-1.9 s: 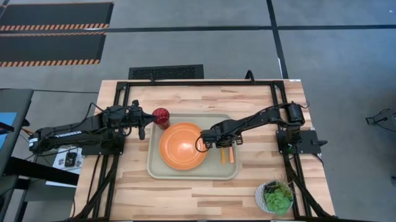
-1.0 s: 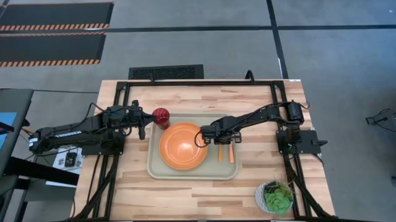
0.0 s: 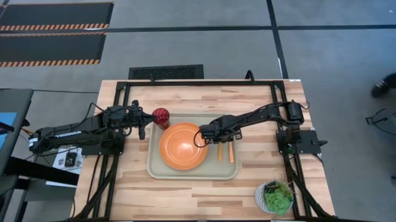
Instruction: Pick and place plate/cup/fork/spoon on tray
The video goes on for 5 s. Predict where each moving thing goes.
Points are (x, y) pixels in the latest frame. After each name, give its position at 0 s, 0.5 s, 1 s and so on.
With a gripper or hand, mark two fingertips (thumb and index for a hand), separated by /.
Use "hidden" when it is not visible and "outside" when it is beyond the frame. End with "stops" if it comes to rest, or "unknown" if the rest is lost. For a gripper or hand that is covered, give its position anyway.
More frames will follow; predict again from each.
robot's right gripper: (218, 140)/(225, 139) (212, 139)/(215, 137) (197, 142)/(197, 141) (196, 141)/(196, 141) (190, 141)/(190, 140) (188, 146)/(188, 146) (194, 146)/(194, 146) (201, 146)/(201, 146) (206, 146)/(206, 145) (209, 144)/(209, 144) (201, 141)/(201, 141)

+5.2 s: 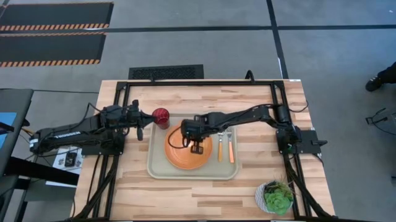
passer-by's hand: outside outside outside outside outside outside (345, 30)/(348, 33) (259, 14)/(262, 18) (173, 25)/(176, 28) (106, 40)/(110, 43) (20, 63)/(23, 66)
robot's right gripper: (193, 138)/(193, 138) (178, 136)/(178, 136) (190, 132)/(190, 132) (218, 126)/(218, 125) (236, 122)/(236, 122) (243, 121)/(243, 120) (248, 123)/(248, 123) (247, 123)/(247, 123) (247, 120)/(247, 119) stops

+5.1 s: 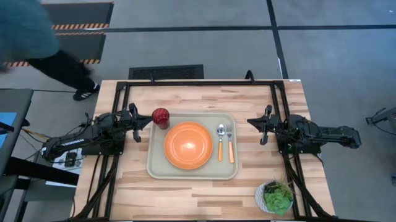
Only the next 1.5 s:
passer-by's hand: (2, 68)/(4, 72) outside outside (6, 208)/(4, 216)

